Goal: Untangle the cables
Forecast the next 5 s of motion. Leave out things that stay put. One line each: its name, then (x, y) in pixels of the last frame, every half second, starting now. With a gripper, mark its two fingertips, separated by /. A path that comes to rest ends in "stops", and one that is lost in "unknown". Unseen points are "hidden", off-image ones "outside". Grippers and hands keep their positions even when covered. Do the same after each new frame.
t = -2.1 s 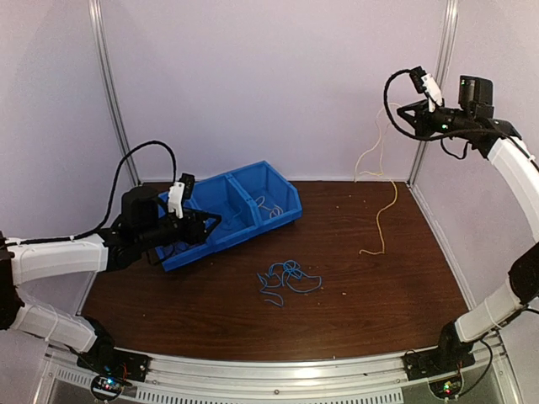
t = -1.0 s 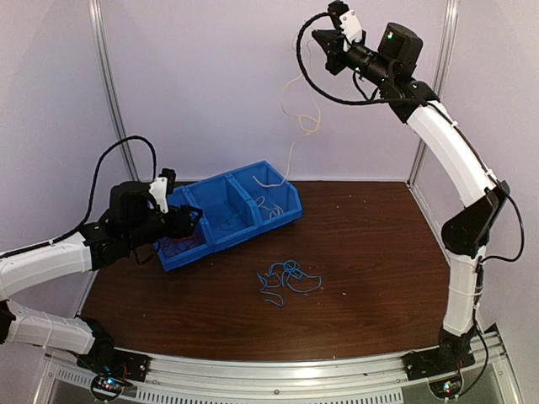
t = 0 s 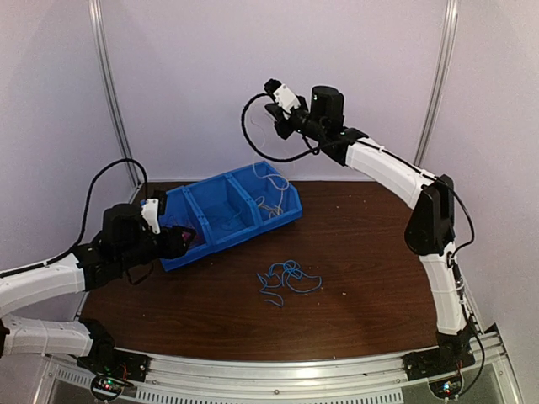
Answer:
yellow cable: (269, 175) (273, 190) (268, 191) (271, 199) (268, 202) stops
left gripper: (196, 231)/(193, 237) (193, 236)/(190, 242) (191, 236)/(188, 243) (187, 242)/(184, 248) (190, 246)/(187, 252) (198, 246)/(194, 251) (213, 241)/(210, 246) (240, 264)/(239, 268) (255, 275)/(255, 279) (260, 272)/(260, 276) (263, 268)/(262, 271)
right gripper: (264, 105)/(265, 108) (264, 144)/(264, 147) (249, 137)/(250, 140) (252, 168)/(253, 170) (254, 177)/(257, 182) (274, 169)/(279, 177) (304, 211)/(301, 223) (314, 259)/(316, 273) (313, 279)/(321, 291) (306, 281)/(312, 286) (302, 274)/(305, 277)

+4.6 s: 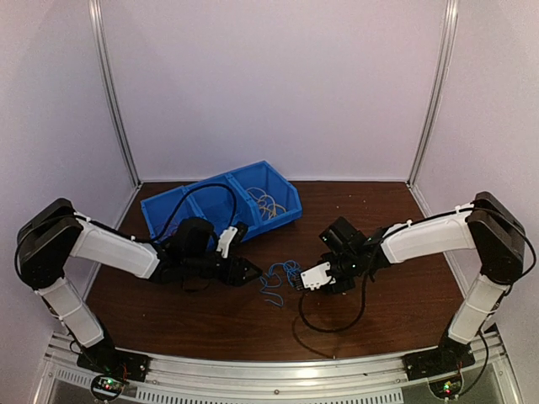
short blue cable: (295, 274) (291, 267) (279, 236) (282, 233) (301, 183) (338, 139) (383, 90) (352, 138) (342, 195) (320, 226) (320, 226)
long blue cable: (276, 281) (275, 280) (266, 273) (269, 277) (273, 269) (273, 280) (276, 283) (273, 282) stops
left gripper: (262, 271)/(261, 274) (264, 267)/(263, 270) (266, 243)/(264, 247) (280, 235)/(278, 238) (287, 245)/(286, 249) (286, 259)/(286, 262) (282, 275)/(281, 278) (276, 256)/(280, 263) (277, 215)/(290, 228) (301, 198)/(311, 207) (313, 211)/(319, 218)
right gripper: (305, 282)/(309, 286) (302, 271)/(304, 274) (294, 214)/(295, 216) (291, 209)/(291, 211) (321, 150)/(322, 153) (358, 84)/(359, 87) (386, 54)/(387, 56) (372, 104)/(373, 107) (352, 166)/(353, 169) (333, 192)/(334, 195) (332, 195)/(333, 197)

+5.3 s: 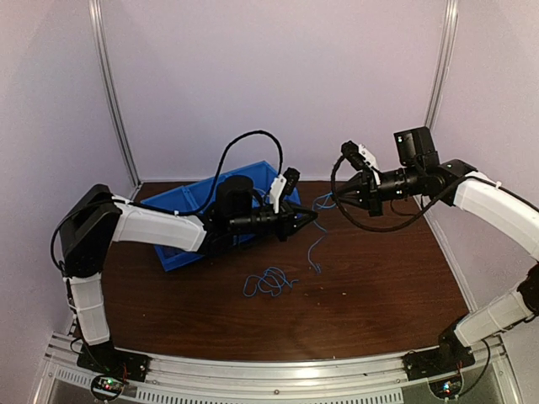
short blue cable: (320, 226) (313, 218) (263, 159) (233, 146) (212, 142) (214, 167) (219, 199) (224, 221) stops
left gripper: (317, 214)/(317, 216) (307, 203)/(307, 205) (259, 153)/(258, 156) (229, 140)/(228, 143) (207, 135)/(206, 138) (209, 156)/(208, 159) (212, 173)/(212, 177) (217, 184)/(219, 190) (248, 211)/(250, 217) (237, 274)/(239, 279) (242, 291)/(242, 293)
right gripper: (331, 195)/(332, 198) (363, 194)/(364, 206) (371, 210)/(370, 222) (371, 210)/(369, 222) (371, 210)/(369, 222) (371, 211)/(369, 222) (371, 212)/(367, 223) (371, 214)/(366, 225) (360, 225)/(357, 237) (314, 265)/(313, 278) (292, 282)/(290, 294)

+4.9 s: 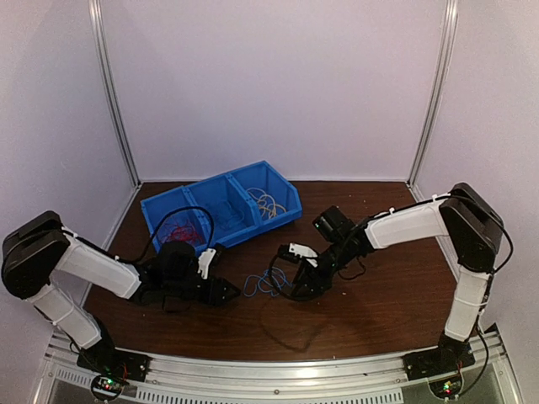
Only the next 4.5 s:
long blue cable: (269, 282) (272, 266) (277, 247) (278, 231) (273, 221) (256, 208) (225, 195) (218, 201) (219, 204) (221, 211)
left gripper: (239, 290)/(240, 293) (237, 280)/(236, 282) (228, 265)/(228, 267) (213, 250)/(212, 253) (185, 235)/(184, 238) (174, 209)/(173, 212) (192, 170)/(191, 173) (199, 158)/(198, 160) (205, 165)/(204, 167) (211, 176)/(216, 183)
right gripper: (293, 283)/(291, 295) (307, 262)/(306, 270) (326, 237)/(327, 242) (346, 219)/(347, 222) (365, 213)/(366, 216) (349, 197)/(350, 199) (277, 171)/(278, 174) (235, 193)/(236, 197) (265, 195)/(259, 206) (303, 213)/(296, 229)

